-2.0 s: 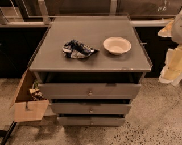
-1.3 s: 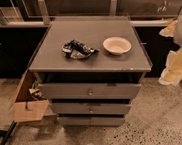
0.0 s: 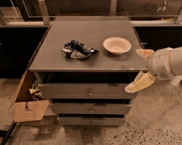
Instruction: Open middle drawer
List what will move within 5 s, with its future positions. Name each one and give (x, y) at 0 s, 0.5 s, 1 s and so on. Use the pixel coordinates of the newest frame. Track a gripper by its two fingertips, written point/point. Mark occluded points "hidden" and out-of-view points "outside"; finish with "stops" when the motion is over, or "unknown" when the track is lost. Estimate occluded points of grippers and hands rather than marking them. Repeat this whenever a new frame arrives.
robot gripper: (137, 51)/(126, 89) (131, 57)/(121, 93) (131, 61)/(120, 97) (136, 76)/(121, 109) (139, 86)/(121, 117) (134, 92)/(118, 119) (129, 97)/(117, 119) (124, 103)/(119, 111) (121, 106)/(121, 107) (120, 110)/(120, 112) (117, 117)/(116, 119)

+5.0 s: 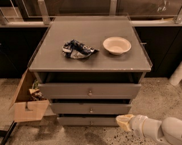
robot gripper: (117, 117)/(116, 119) (111, 120)/(111, 122) (111, 119)/(111, 121) (111, 117)/(111, 118) (110, 112)/(109, 113) (108, 106)/(107, 107) (107, 101)/(106, 102) stops

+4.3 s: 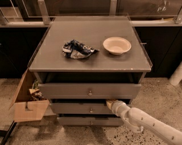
gray wooden drawer with knob: (91, 106) (91, 107) (91, 107) (90, 108) (90, 109) (90, 109) (90, 110) (90, 110) (90, 113) (90, 115) (90, 117)
robot gripper: (107, 99)/(106, 101) (107, 99)/(106, 101) (106, 100)/(105, 101) (105, 100)/(104, 102) (105, 101)/(104, 103) (105, 102)/(104, 103) (107, 102)/(107, 104) (106, 103)/(105, 105) (105, 106)/(104, 108) (107, 111)/(107, 113) (109, 115)/(109, 117)

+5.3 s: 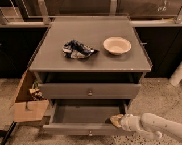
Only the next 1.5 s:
robot gripper: (111, 117)/(110, 119) (111, 120)/(110, 121) (110, 120)/(109, 123) (115, 112)/(107, 130)

